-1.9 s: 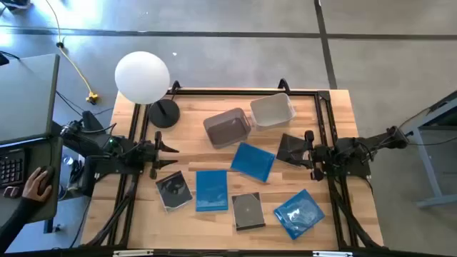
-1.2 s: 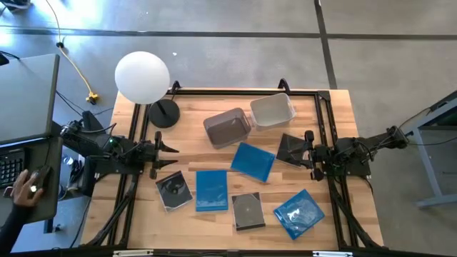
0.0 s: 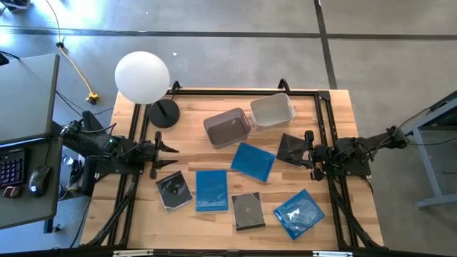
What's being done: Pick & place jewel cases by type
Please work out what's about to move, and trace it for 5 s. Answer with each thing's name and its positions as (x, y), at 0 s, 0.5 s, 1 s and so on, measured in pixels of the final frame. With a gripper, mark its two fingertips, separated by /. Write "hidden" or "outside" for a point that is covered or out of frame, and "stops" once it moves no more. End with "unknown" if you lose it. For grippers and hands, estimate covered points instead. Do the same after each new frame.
black CD jewel case: (174, 191) (174, 191) (174, 191) (174, 191) (174, 191) (175, 192) (175, 193) (183, 187) (193, 178) (196, 176) (196, 176)
blue Blu-ray case: (212, 191) (212, 191) (212, 191) (212, 191) (212, 191) (212, 191) (212, 191) (218, 189) (223, 189) stops
robot's left gripper: (179, 153)/(178, 161) (179, 153)/(178, 161) (179, 150)/(179, 158) (169, 152)/(168, 159) (167, 181)/(170, 185) (164, 196)/(169, 199) (156, 199)/(162, 202) (164, 188)/(171, 189) (174, 175)/(181, 176) (181, 168)/(187, 167) (184, 171)/(190, 171)
robot's right gripper: (290, 161)/(290, 154) (290, 161)/(290, 154) (290, 161)/(290, 154) (290, 160)/(289, 154) (293, 156)/(292, 149) (294, 141)/(296, 134) (293, 143)/(295, 137) (287, 147)/(289, 141) (261, 150)/(261, 143) (229, 163)/(226, 158) (216, 168)/(212, 164)

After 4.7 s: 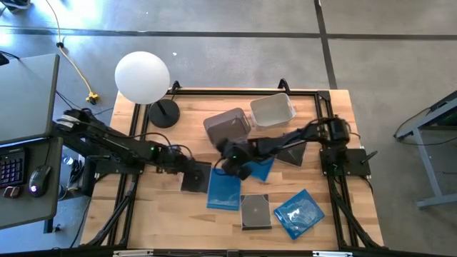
black CD jewel case: (196, 176) (196, 176) (196, 176) (196, 176) (196, 176) (196, 176) (196, 176) (201, 177) (206, 178) (210, 177) (215, 178)
blue Blu-ray case: (224, 189) (224, 189) (224, 189) (229, 190) (234, 190) (234, 190) (234, 190) (234, 190) (235, 189) (238, 188) (239, 186)
robot's left gripper: (183, 171)/(190, 171) (184, 168)/(190, 168) (187, 163)/(193, 163) (189, 171)/(192, 172) (189, 173)/(193, 173) (180, 168)/(184, 168) (180, 172)/(184, 173) (188, 175)/(192, 175) (193, 175)/(197, 175) (196, 175)/(200, 175) (208, 176)/(211, 176)
robot's right gripper: (223, 166)/(219, 162) (215, 167)/(211, 164) (215, 160)/(211, 156) (234, 177)/(230, 174) (228, 176)/(224, 173) (217, 178)/(213, 175) (217, 180)/(213, 178) (219, 179)/(215, 177) (217, 176)/(213, 173) (218, 172)/(214, 170) (234, 179)/(230, 176)

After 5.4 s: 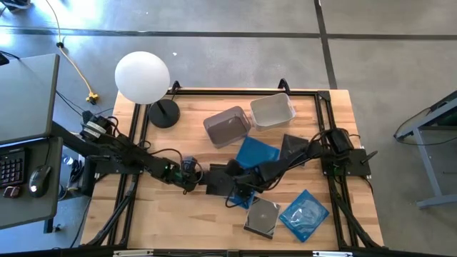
black CD jewel case: (221, 180) (221, 180) (222, 177) (226, 177) (234, 171) (235, 149) (232, 126) (230, 130) stops
robot's left gripper: (206, 178)/(210, 179) (210, 175)/(213, 175) (210, 170)/(214, 170) (215, 173)/(219, 172) (218, 160)/(221, 160) (215, 132)/(216, 133) (206, 121)/(207, 123) (205, 123)/(207, 126) (205, 124)/(207, 126) (208, 129)/(209, 132) (218, 148)/(218, 153)
robot's right gripper: (240, 176)/(236, 173) (234, 177)/(230, 175) (230, 173)/(228, 170) (233, 170)/(232, 170) (242, 164)/(242, 164) (246, 136)/(246, 136) (241, 122)/(241, 121) (243, 125)/(242, 122) (247, 132)/(246, 125) (279, 147)/(279, 140) (295, 159)/(297, 153)

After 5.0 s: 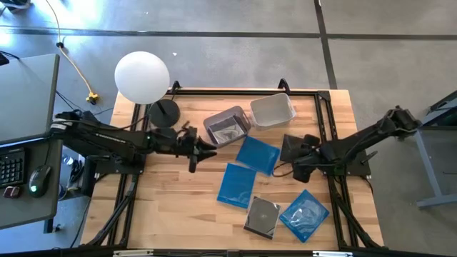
grey CD jewel case with black spine: (262, 217) (262, 217) (262, 217) (261, 217) (260, 216) (259, 215) (257, 213) (256, 213) (256, 213) (256, 214) (248, 205)
robot's left gripper: (218, 148)/(218, 153) (222, 156)/(222, 160) (230, 189)/(230, 194) (245, 212)/(247, 216) (241, 216)/(245, 218) (244, 219)/(248, 221) (239, 212)/(242, 214) (239, 211)/(243, 213) (241, 211)/(244, 214) (244, 216)/(247, 219) (236, 208)/(240, 211)
robot's right gripper: (295, 159)/(297, 153) (279, 161)/(280, 155) (270, 195)/(267, 189) (278, 225)/(273, 219) (276, 226)/(270, 220) (271, 221)/(264, 216) (273, 222)/(267, 217) (269, 217)/(263, 212) (267, 215)/(261, 212) (267, 215)/(262, 212) (262, 204)/(257, 200)

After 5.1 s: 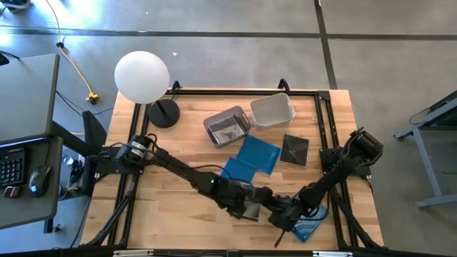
grey CD jewel case with black spine: (247, 203) (246, 193) (246, 192) (246, 192) (246, 191) (246, 191) (246, 193) (247, 195) (247, 197) (249, 199) (248, 195)
robot's left gripper: (233, 202)/(236, 205) (229, 191)/(232, 194) (228, 187)/(231, 191) (219, 202)/(221, 207) (221, 202)/(224, 206) (228, 195)/(232, 198) (230, 198)/(233, 201) (234, 200)/(237, 203) (235, 204)/(239, 206) (239, 203)/(243, 204) (245, 202)/(249, 203)
robot's right gripper: (260, 203)/(255, 199) (260, 195)/(255, 191) (261, 193)/(256, 190) (267, 196)/(265, 188) (267, 197)/(265, 188) (267, 194)/(263, 186) (264, 191)/(261, 184) (261, 193)/(258, 186) (261, 194)/(258, 187) (262, 195)/(259, 188) (266, 194)/(264, 187)

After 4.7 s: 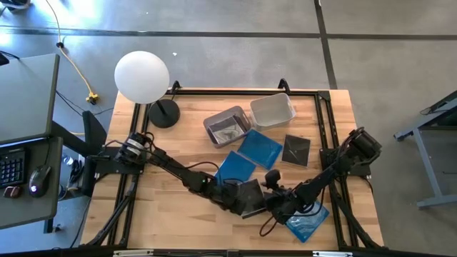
grey CD jewel case with black spine: (249, 198) (248, 193) (247, 189) (246, 189) (250, 180) (244, 139) (234, 128) (226, 128) stops
robot's left gripper: (243, 203)/(246, 205) (251, 192)/(254, 194) (251, 187)/(254, 189) (249, 189)/(250, 190) (253, 184)/(253, 184) (250, 139)/(250, 140) (229, 116)/(229, 117) (221, 117)/(222, 119) (222, 116)/(225, 122) (240, 131)/(242, 138) (207, 123)/(209, 131)
robot's right gripper: (263, 194)/(261, 186) (263, 196)/(261, 188) (260, 193)/(259, 185) (261, 192)/(260, 184) (270, 205)/(271, 196) (278, 203)/(279, 192) (272, 195)/(274, 185) (269, 194)/(270, 184) (269, 194)/(271, 184) (270, 196)/(271, 186) (268, 188)/(270, 179)

